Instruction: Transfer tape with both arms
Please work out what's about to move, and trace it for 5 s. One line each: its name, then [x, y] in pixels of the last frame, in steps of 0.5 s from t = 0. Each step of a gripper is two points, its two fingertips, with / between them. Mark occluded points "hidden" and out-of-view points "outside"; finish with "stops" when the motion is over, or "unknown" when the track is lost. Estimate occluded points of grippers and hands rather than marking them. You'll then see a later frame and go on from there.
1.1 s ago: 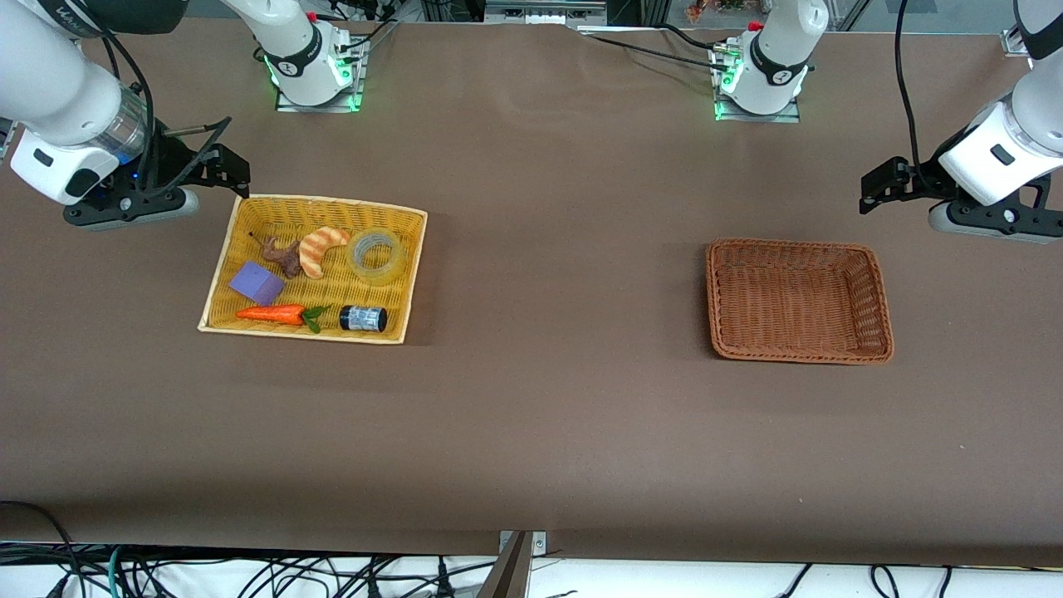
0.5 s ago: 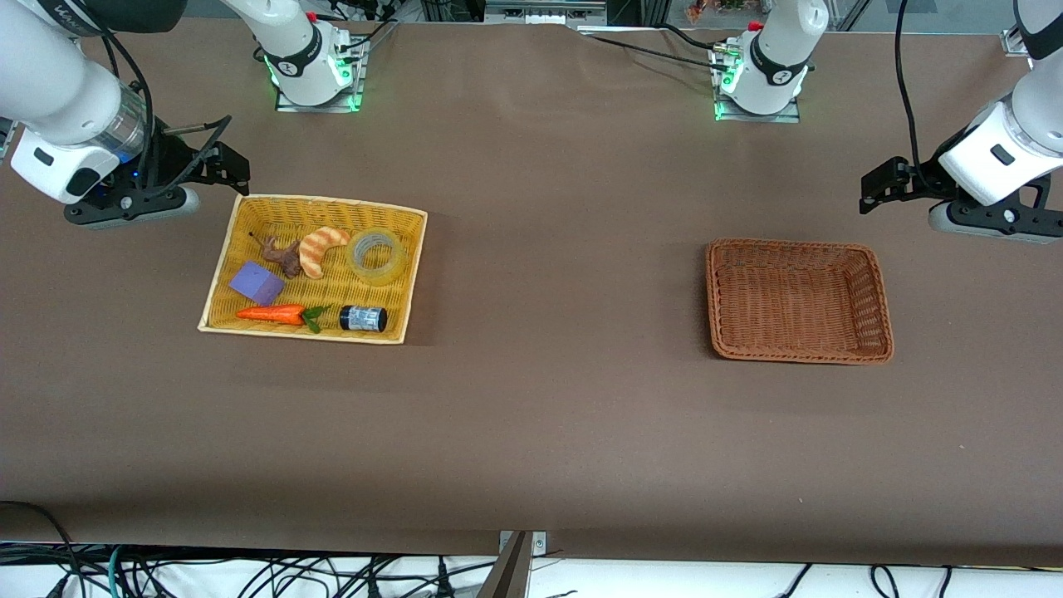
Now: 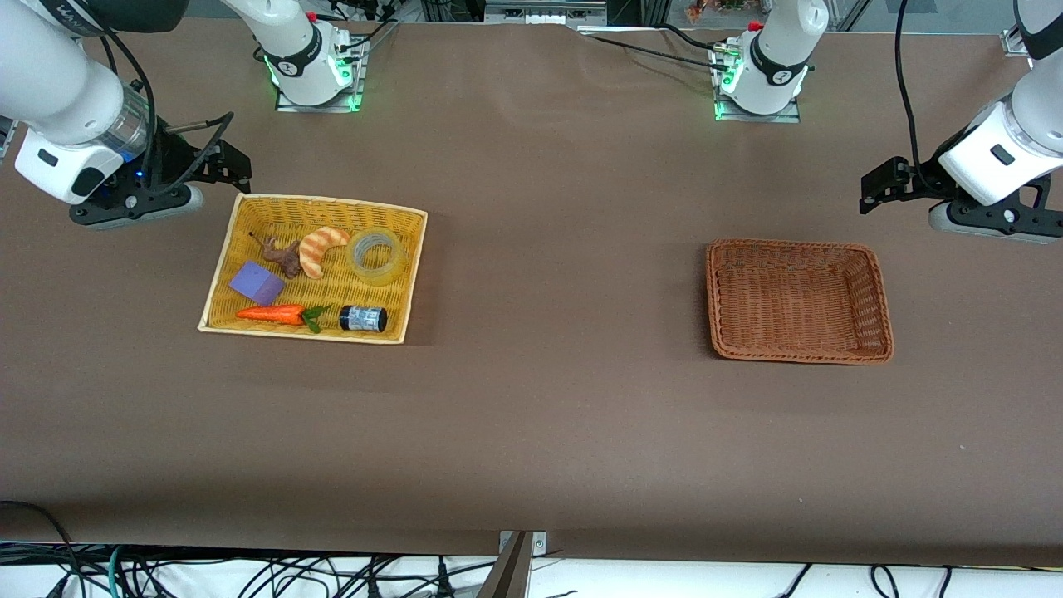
yellow tape roll: [377, 254] [377, 254] [377, 254] [377, 254] [377, 254] [377, 254] [378, 254] [390, 250] [453, 232] [540, 220] [598, 226]
robot's right gripper: [183, 201]/[245, 189] [193, 201]/[253, 188] [257, 220]/[311, 212] [303, 241]/[348, 234] [322, 252]/[364, 245] [333, 253]/[366, 248] [350, 254]/[359, 253] [340, 250]/[351, 247] [415, 231]/[427, 230] [531, 208]/[541, 208] [573, 219]/[582, 220]

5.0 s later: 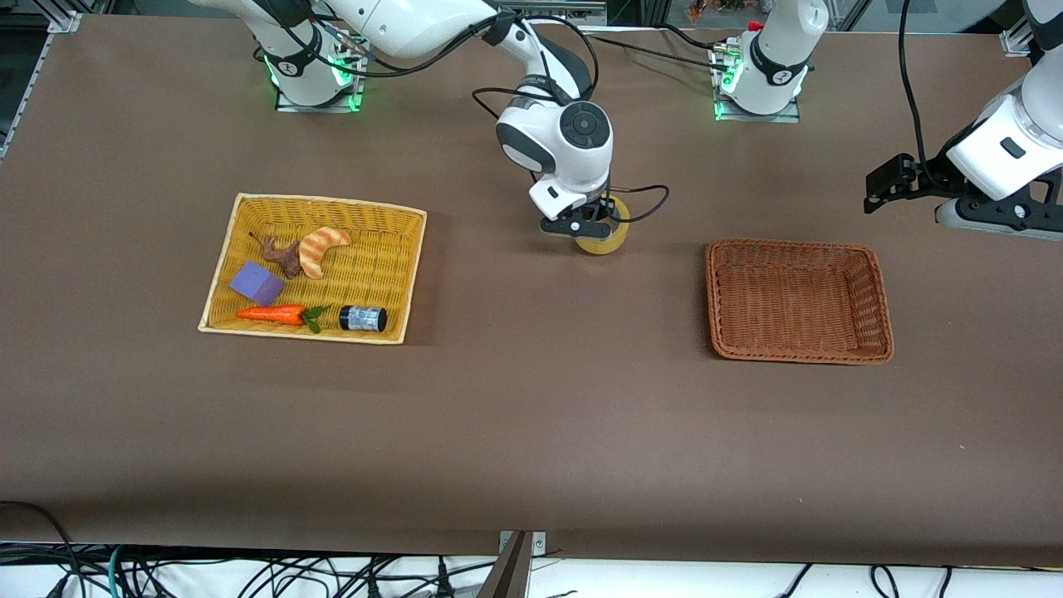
yellow tape roll: [601, 226] [600, 229] [599, 233] [598, 236] [598, 236] [598, 236] [607, 237] [704, 253] [793, 287] [797, 296] [797, 296]
robot's left gripper: [868, 206]/[933, 215] [868, 206]/[933, 215] [821, 208]/[881, 221] [710, 240]/[760, 253] [627, 236]/[670, 248] [594, 234]/[629, 243] [622, 239]/[633, 241] [732, 249]/[744, 251] [809, 288]/[821, 291] [789, 271]/[838, 288] [865, 228]/[936, 244]
robot's right gripper: [573, 219]/[583, 220] [573, 229]/[584, 230] [537, 242]/[580, 249] [386, 241]/[442, 238] [224, 231]/[283, 214] [181, 226]/[241, 208] stops

